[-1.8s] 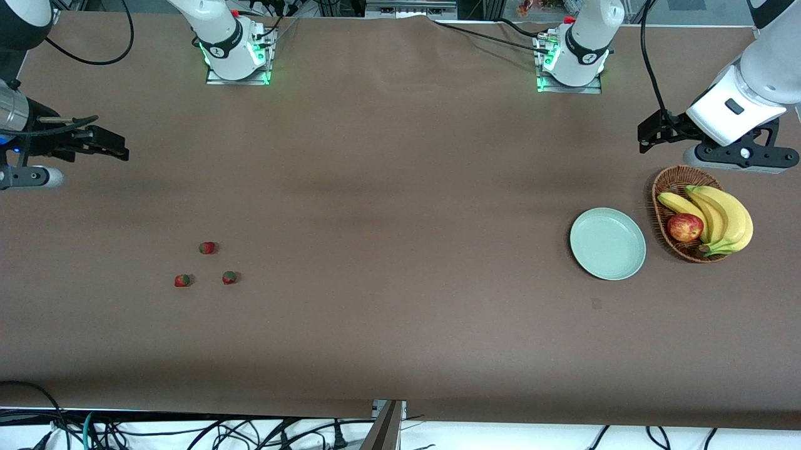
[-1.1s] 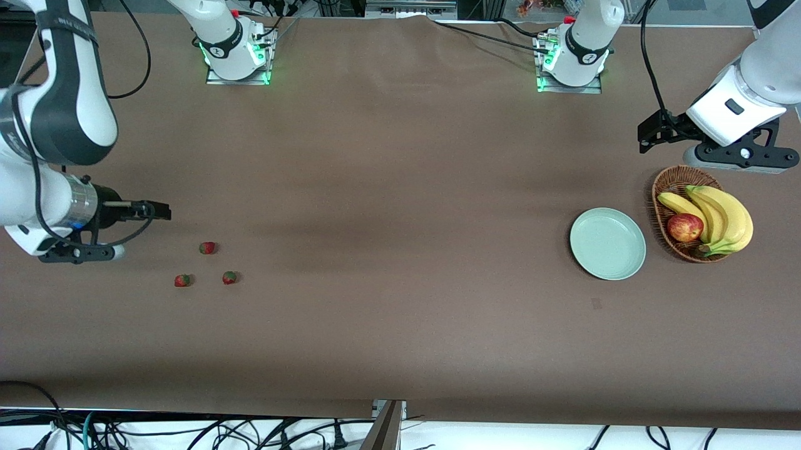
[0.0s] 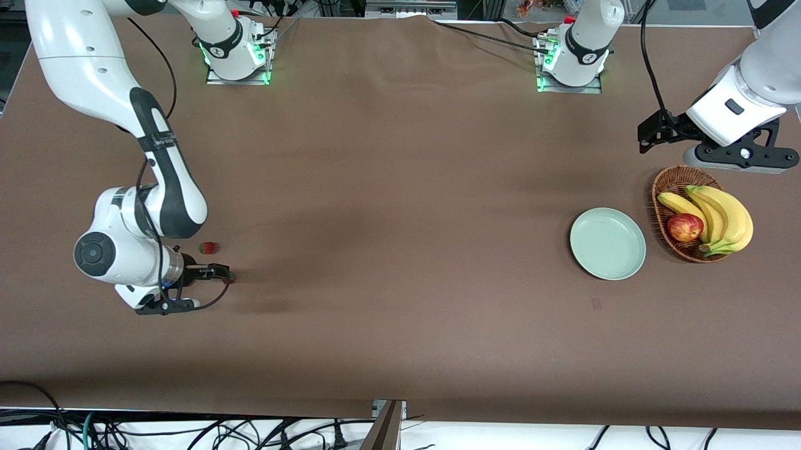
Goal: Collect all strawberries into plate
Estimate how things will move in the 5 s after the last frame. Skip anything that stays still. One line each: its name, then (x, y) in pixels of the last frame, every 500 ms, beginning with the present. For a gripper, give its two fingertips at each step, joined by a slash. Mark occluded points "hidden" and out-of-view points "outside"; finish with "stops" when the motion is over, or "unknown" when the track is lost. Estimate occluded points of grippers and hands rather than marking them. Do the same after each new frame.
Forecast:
red strawberry: (230, 278) hidden hidden hidden hidden hidden hidden hidden hidden hidden (458, 220)
robot's left gripper: (642, 148)/(694, 153) (642, 148)/(694, 153) (642, 148)/(694, 153) (642, 148)/(694, 153) (642, 148)/(694, 153) (642, 148)/(694, 153) (642, 148)/(694, 153) (642, 148)/(694, 153) (641, 149)/(693, 153) (571, 164)/(614, 175) (520, 209)/(558, 218)
robot's right gripper: (190, 278)/(224, 276) (207, 284)/(240, 281) (216, 280)/(246, 278) (223, 280)/(235, 279) (257, 282)/(268, 281) (369, 255)/(380, 257) (446, 228)/(456, 228) (449, 224)/(469, 224) (390, 253)/(424, 258) (307, 272)/(342, 274) (221, 273)/(257, 270)

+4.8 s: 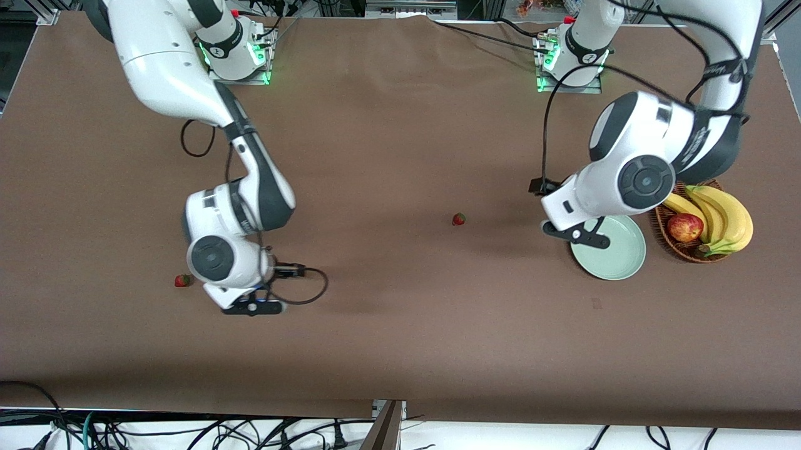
red strawberry: hidden hidden (208, 248) (208, 248) (208, 248) (231, 252) (269, 259) (319, 262) (401, 250) hidden hidden
robot's left gripper: (539, 190)/(577, 200) (481, 221)/(517, 226) (452, 223)/(485, 228) (447, 217)/(479, 222) (450, 217)/(469, 219) (455, 220)/(466, 222) (510, 218)/(522, 219) (584, 232)/(596, 235) (595, 240)/(608, 244) (587, 236)/(617, 246) (579, 227)/(614, 240)
robot's right gripper: (260, 273)/(295, 274) (199, 267)/(235, 261) (186, 258)/(220, 252) (187, 251)/(220, 245) (194, 248)/(219, 244) (202, 248)/(213, 246) (240, 260)/(251, 259) (324, 261)/(335, 262) (399, 253)/(409, 255) (444, 232)/(455, 233) (438, 232)/(465, 236)

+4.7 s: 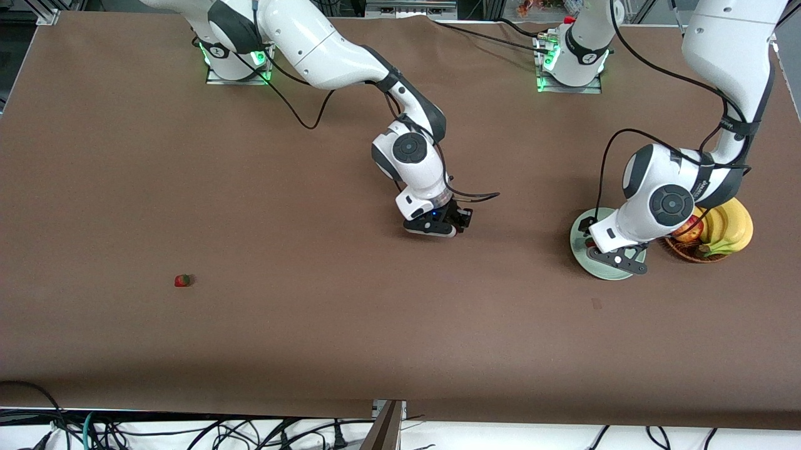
red strawberry: (183, 280) (183, 280) (183, 280) hidden hidden hidden hidden hidden hidden hidden (306, 285)
robot's left gripper: (586, 233)/(620, 245) (579, 226)/(614, 238) (519, 218)/(554, 224) (459, 223)/(491, 221) (442, 228)/(473, 225) (439, 231)/(470, 229) (446, 234)/(460, 233) (468, 241)/(481, 240) (536, 240)/(551, 242) (603, 239)/(616, 243) (606, 238)/(619, 242)
robot's right gripper: (447, 229)/(461, 231) (417, 245)/(449, 251) (326, 286)/(361, 288) (261, 294)/(297, 294) (185, 296)/(221, 291) (157, 286)/(192, 281) (162, 284)/(195, 279) (164, 282)/(197, 276) (176, 280)/(190, 278) (194, 289)/(207, 287) (294, 285)/(307, 287)

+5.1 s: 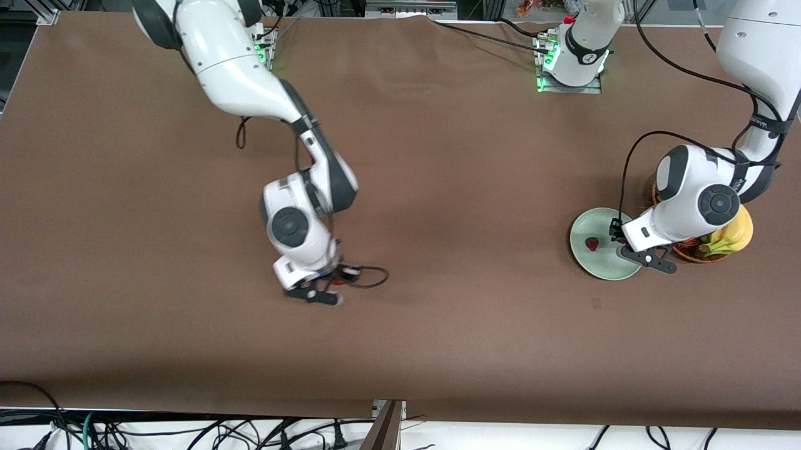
red strawberry: (338, 280) (416, 249) (458, 229) hidden hidden (467, 228) (468, 225) hidden hidden hidden hidden
robot's left gripper: (613, 237)/(625, 242) (610, 235)/(636, 246) (598, 231)/(631, 248) (551, 227)/(584, 241) (544, 229)/(577, 241) (506, 235)/(539, 245) (470, 235)/(501, 239) (453, 230)/(484, 230) (453, 225)/(483, 225) (460, 226)/(473, 226) (475, 233)/(489, 233)
robot's right gripper: (330, 279)/(343, 282) (417, 249)/(429, 252) (457, 230)/(469, 232) (466, 219)/(479, 220) (449, 228)/(480, 232) (368, 257)/(405, 260) (241, 266)/(281, 263) (135, 245)/(182, 242) (80, 189)/(130, 188) (73, 156)/(125, 153) (82, 157)/(133, 154)

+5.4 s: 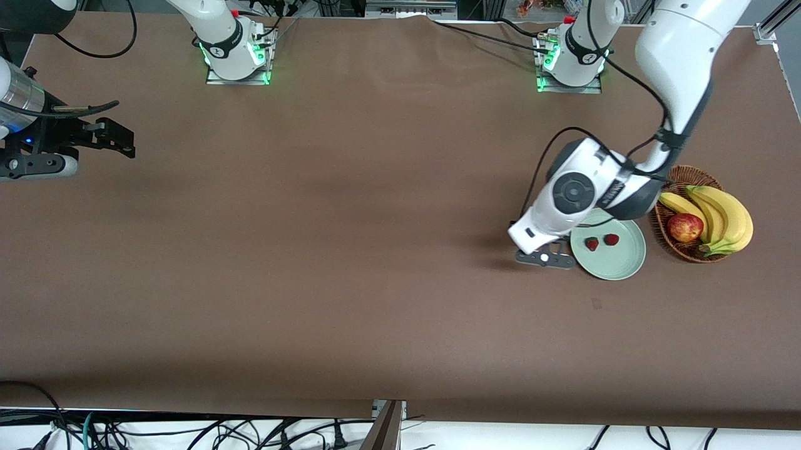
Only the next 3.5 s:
red strawberry: hidden hidden (609, 250) hidden hidden hidden hidden (632, 254)
robot's left gripper: (526, 238)/(541, 240) (574, 241)/(588, 246) (607, 243)/(623, 250) (598, 240)/(630, 255) (607, 226)/(645, 245) (635, 196)/(683, 217) (661, 176)/(717, 195) (665, 176)/(720, 187)

